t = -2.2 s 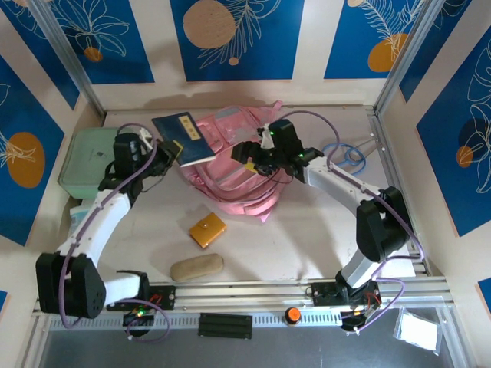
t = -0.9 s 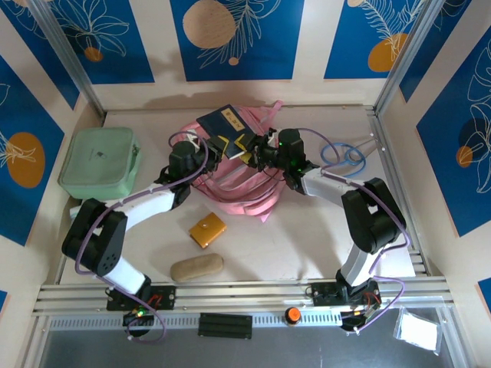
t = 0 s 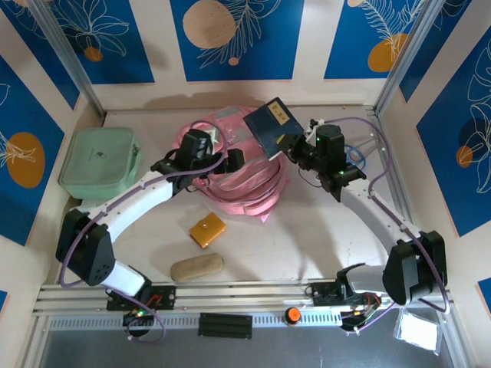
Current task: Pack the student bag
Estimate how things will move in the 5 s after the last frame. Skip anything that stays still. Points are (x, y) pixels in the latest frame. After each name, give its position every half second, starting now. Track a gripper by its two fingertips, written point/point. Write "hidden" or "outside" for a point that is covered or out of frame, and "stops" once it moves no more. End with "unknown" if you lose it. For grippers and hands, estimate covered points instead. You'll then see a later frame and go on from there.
dark blue book: (274, 129) (301, 142) (304, 144) (308, 146) (308, 157) (268, 166) (246, 157) (236, 151) hidden hidden hidden
robot's left gripper: (216, 162)/(241, 158) (243, 172)/(258, 182) (240, 175)/(249, 182) (243, 175)/(244, 176) (235, 149)/(236, 150) (236, 144)/(237, 145) (236, 139)/(237, 139) (237, 138)/(237, 138) (237, 143)/(241, 143) (201, 168)/(219, 164) (175, 180)/(188, 172)
robot's right gripper: (280, 141)/(281, 142) (307, 154)/(308, 155) (308, 156)/(309, 157) (311, 157)/(312, 158) (316, 171)/(318, 172) (276, 176)/(277, 178) (256, 165)/(257, 166) (243, 152)/(248, 160) (261, 169)/(269, 183) (282, 177)/(296, 190) (274, 182)/(289, 193)

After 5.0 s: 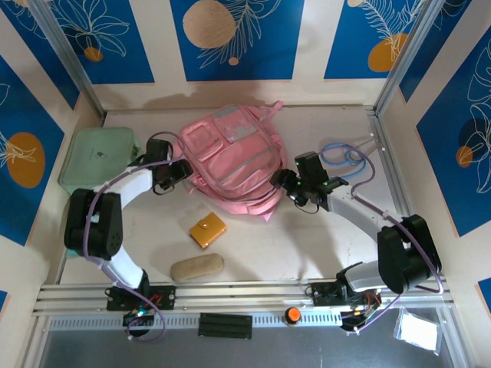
pink backpack: (233, 158) (233, 158) (235, 156) (244, 149) stops
robot's left gripper: (174, 180)/(188, 172) (185, 172)/(190, 169) (190, 169)/(190, 169) (207, 171)/(208, 171) (217, 170)/(217, 170) (217, 168)/(217, 168) (218, 168)/(218, 168) (218, 168)/(219, 168) (216, 170)/(216, 170) (211, 169)/(212, 169) (210, 169)/(211, 169)
robot's right gripper: (275, 182)/(290, 193) (271, 187)/(286, 197) (271, 184)/(278, 188) (288, 157)/(298, 163) (253, 180)/(264, 181) (232, 189)/(239, 187) (233, 179)/(241, 178) (239, 178)/(241, 178) (259, 189)/(261, 189) (266, 188)/(271, 187) (269, 189)/(270, 188)

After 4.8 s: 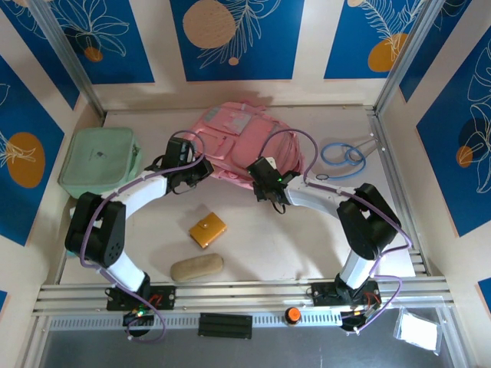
pink backpack: (245, 149) (243, 149) (231, 153) (224, 153) (223, 153) (223, 153) (224, 152) (228, 152) (237, 151) (241, 151) (242, 150)
robot's left gripper: (211, 169)/(211, 169) (205, 169)/(205, 169) (174, 175)/(185, 166) (186, 184)/(193, 172) (197, 187)/(202, 178) (199, 185)/(199, 184) (200, 184)/(200, 184) (204, 181)/(204, 180) (188, 168)/(198, 162) (190, 183)/(202, 176) (195, 185)/(201, 181)
robot's right gripper: (267, 187)/(270, 186) (276, 190)/(277, 190) (235, 197)/(235, 197) (215, 194)/(215, 193) (215, 197)/(215, 197) (222, 199)/(222, 199) (262, 191)/(262, 191) (265, 199)/(266, 199) (238, 205)/(238, 204) (217, 197)/(217, 196) (217, 197)/(217, 197)

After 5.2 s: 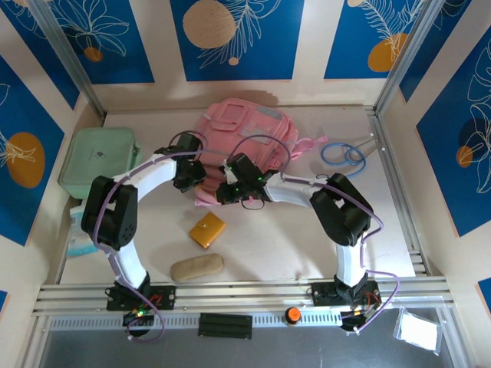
robot's left gripper: (197, 183)/(198, 183) (197, 182)/(198, 182) (194, 181)/(194, 181) (193, 181)/(193, 181) (190, 183)/(195, 182) (198, 168)/(218, 173) (221, 156)/(231, 173) (220, 158)/(225, 174) (227, 164)/(228, 168) (231, 161)/(231, 162) (229, 168)/(230, 169)
robot's right gripper: (219, 198)/(219, 197) (247, 196)/(248, 196) (266, 187)/(266, 187) (281, 174)/(282, 174) (291, 166)/(302, 168) (280, 169)/(292, 175) (263, 177)/(273, 185) (264, 176)/(274, 185) (274, 167)/(284, 177) (283, 149)/(292, 157) (273, 141)/(280, 150)

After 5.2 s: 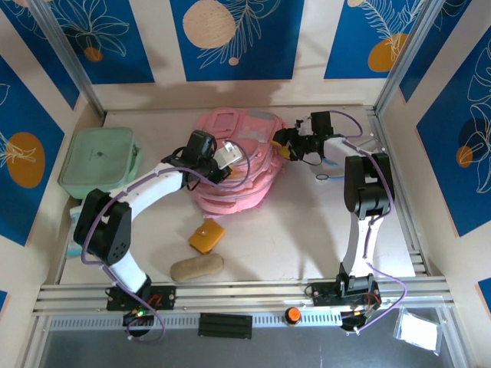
robot's left gripper: (230, 168)/(230, 169) (230, 168)/(230, 169) (230, 168)/(230, 169) (230, 169)/(230, 170) (230, 169)/(230, 170) (230, 168)/(231, 169) (231, 166)/(231, 167) (234, 165)/(234, 165) (237, 164)/(237, 164) stops
robot's right gripper: (271, 142)/(278, 151) (266, 140)/(272, 150) (271, 146)/(273, 153) (272, 150)/(274, 153) (274, 152)/(274, 152) (275, 154)/(275, 154) (271, 167)/(271, 167) (255, 182)/(255, 182) (251, 183)/(255, 183) (268, 163)/(276, 171) (251, 150)/(260, 163)

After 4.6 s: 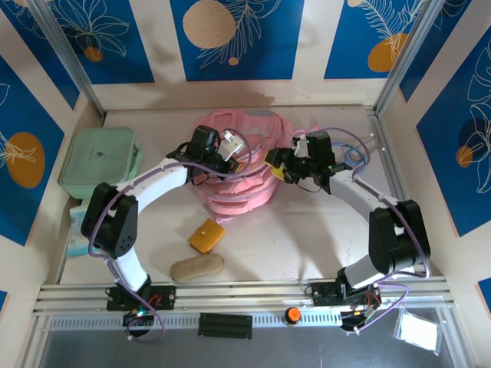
pink backpack: (241, 159) (238, 159) (236, 159) (236, 159) (236, 159) (238, 160) (242, 160) (245, 161) (252, 161) (256, 162) (256, 162)
robot's left gripper: (238, 164)/(238, 164) (231, 157)/(240, 164) (210, 170)/(225, 170) (231, 187)/(242, 186) (238, 185)/(247, 183) (240, 185)/(243, 184) (230, 185)/(231, 185) (220, 187)/(221, 187) (253, 188)/(253, 189) (261, 190)/(261, 190) (244, 192)/(244, 192)
robot's right gripper: (264, 160)/(272, 170) (248, 151)/(257, 164) (251, 160)/(253, 163) (250, 160)/(252, 162) (249, 160)/(251, 162) (249, 160)/(251, 162) (252, 159)/(254, 161) (263, 159)/(265, 162) (260, 161)/(268, 173) (268, 169)/(270, 173) (274, 164)/(275, 165)

